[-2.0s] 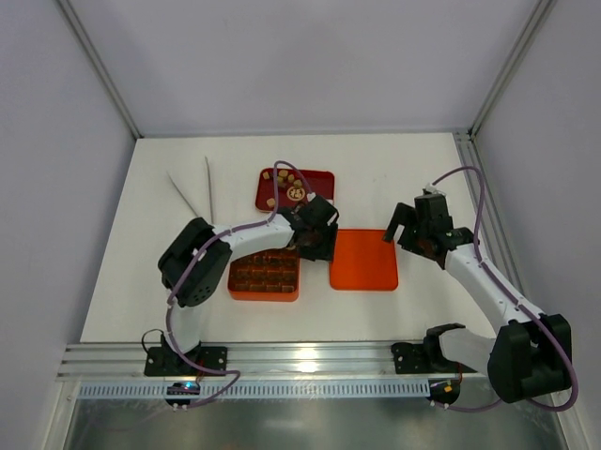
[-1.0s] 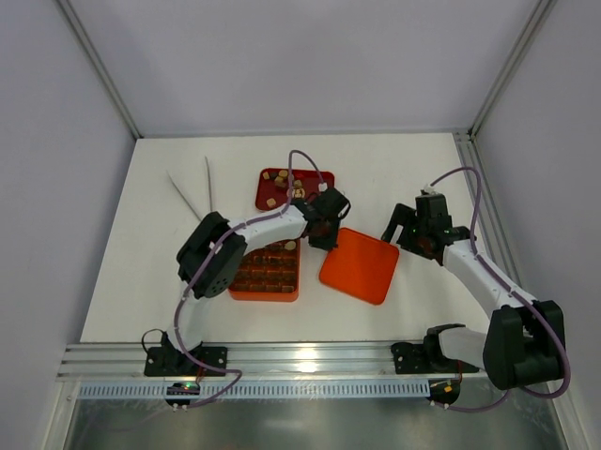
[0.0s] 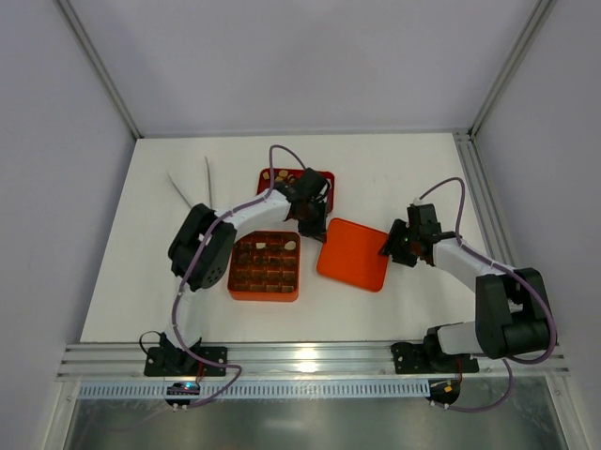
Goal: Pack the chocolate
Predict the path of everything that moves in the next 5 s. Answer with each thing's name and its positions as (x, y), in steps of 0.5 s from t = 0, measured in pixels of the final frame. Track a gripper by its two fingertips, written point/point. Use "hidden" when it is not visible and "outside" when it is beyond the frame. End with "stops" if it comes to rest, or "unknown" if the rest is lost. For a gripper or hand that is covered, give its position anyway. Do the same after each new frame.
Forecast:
orange square lid: (353, 254) (352, 254) (352, 254) (352, 254) (353, 252) (353, 249) (353, 246) (352, 239) (348, 237) (341, 237) (331, 229)
robot's left gripper: (325, 241)/(325, 241) (325, 240)/(325, 240) (325, 240)/(325, 240) (325, 240)/(327, 240) (324, 239)/(330, 239) (323, 241)/(332, 240) (325, 245)/(335, 243) (334, 234)/(339, 232) (342, 232)/(343, 232) (334, 232)/(336, 231) (324, 224)/(325, 224)
robot's right gripper: (380, 253)/(393, 259) (385, 255)/(387, 256) (386, 256)/(386, 256) (386, 257)/(386, 257) (388, 252)/(388, 252) (388, 250)/(388, 250) (389, 248)/(390, 248) (388, 245)/(389, 245) (379, 244)/(380, 244) (369, 235)/(383, 240) (355, 229)/(379, 225)

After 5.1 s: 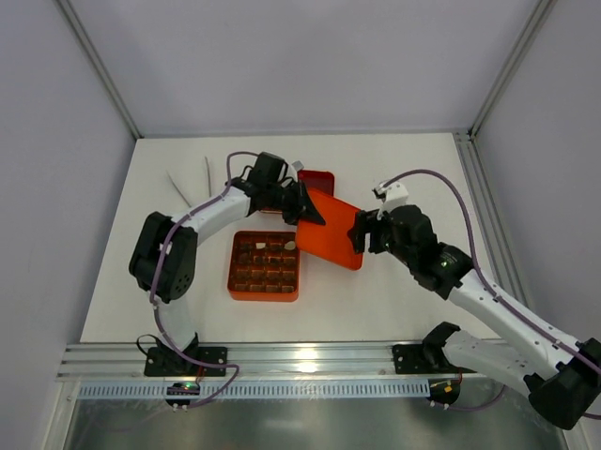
orange square lid: (330, 228) (327, 226) (325, 224) (323, 225) (322, 225) (321, 221) (319, 218) (298, 238) (288, 245) (287, 252) (289, 255)
orange chocolate box with compartments: (264, 266) (264, 266) (264, 266) (264, 266) (264, 266) (264, 266) (264, 266) (264, 266) (270, 266) (277, 267) (278, 267)
robot's left gripper: (323, 224)/(324, 223) (319, 222)/(320, 222) (317, 219)/(318, 218) (315, 220)/(316, 219) (302, 220)/(318, 204) (250, 189)/(265, 175) (207, 237)/(212, 233) (217, 263)/(220, 261) (233, 260)/(235, 258) (240, 260)/(242, 258) (240, 260)/(243, 258)
robot's right gripper: (350, 232)/(375, 224) (315, 260)/(336, 237) (316, 255)/(331, 234) (321, 238)/(322, 235) (322, 235)/(324, 233) (328, 238)/(329, 236) (324, 212)/(326, 211) (303, 237)/(304, 238) (298, 241)/(298, 242) (296, 247)/(297, 248) (296, 251)/(296, 253)

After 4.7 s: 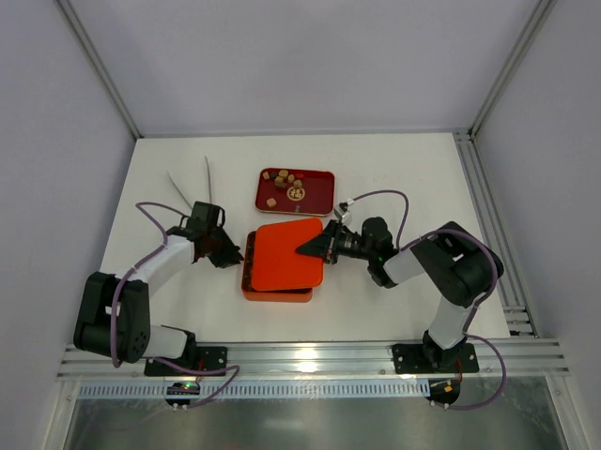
orange square lid: (287, 254) (291, 256) (294, 257) (298, 259) (300, 259) (301, 258) (303, 260) (299, 261) (296, 262) stops
robot's left gripper: (240, 260)/(242, 259) (240, 260)/(243, 258) (240, 261)/(243, 259) (240, 261)/(243, 259) (240, 261)/(243, 259) (243, 263)/(246, 260) (245, 263)/(248, 260) (248, 263)/(251, 260) stops
robot's right gripper: (296, 250)/(296, 251) (296, 251)/(297, 254) (302, 249)/(305, 253) (307, 255)/(311, 259) (311, 258)/(317, 262) (309, 256)/(318, 261) (310, 256)/(323, 263) (305, 259)/(321, 266) (303, 260)/(322, 267) (301, 261)/(323, 266) (299, 263)/(323, 266)

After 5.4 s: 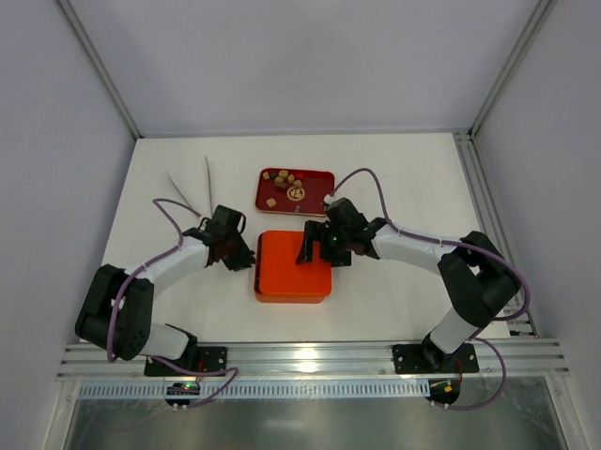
robot's left gripper: (253, 264)/(256, 262) (256, 266)/(259, 264) (259, 268)/(262, 266) (260, 269)/(263, 267) (260, 270)/(263, 268) (262, 269)/(263, 269) (261, 269)/(262, 269) (255, 270)/(258, 268) (249, 267)/(252, 265) (237, 266)/(245, 259) (243, 277)/(253, 269)
robot's right gripper: (297, 262)/(323, 265) (299, 261)/(327, 263) (302, 261)/(330, 262) (301, 259)/(331, 260) (301, 259)/(331, 259) (300, 263)/(331, 262) (299, 259)/(329, 257) (295, 255)/(325, 253) (292, 254)/(321, 252) stops

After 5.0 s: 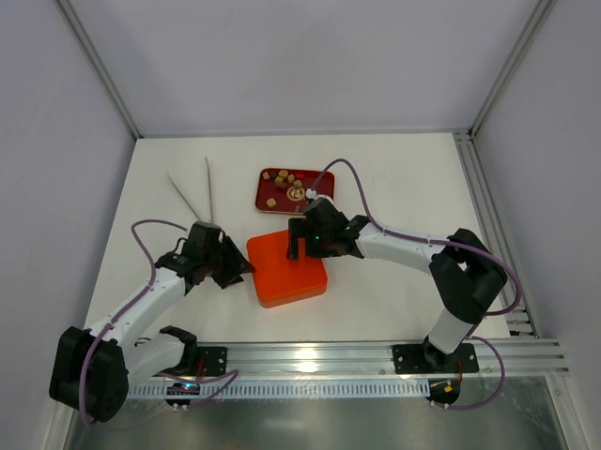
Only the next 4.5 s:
orange square lid: (286, 264) (293, 261) (299, 258) (301, 257) (302, 261) stops
orange chocolate box with compartments: (287, 268) (293, 265) (299, 262) (301, 261) (302, 265) stops
robot's left gripper: (243, 277)/(253, 269) (259, 276)/(265, 271) (269, 273)/(275, 269) (269, 274)/(279, 266) (267, 270)/(283, 260) (268, 267)/(283, 258) (268, 266)/(284, 258) (264, 267)/(282, 259) (246, 226)/(271, 220) (215, 210)/(244, 206)
robot's right gripper: (289, 256)/(319, 254) (292, 253)/(322, 251) (299, 248)/(329, 246) (302, 249)/(331, 248) (312, 275)/(337, 276) (325, 263)/(351, 267) (324, 243)/(342, 246) (323, 242)/(344, 246) (334, 216)/(362, 222) (373, 195)/(405, 201)

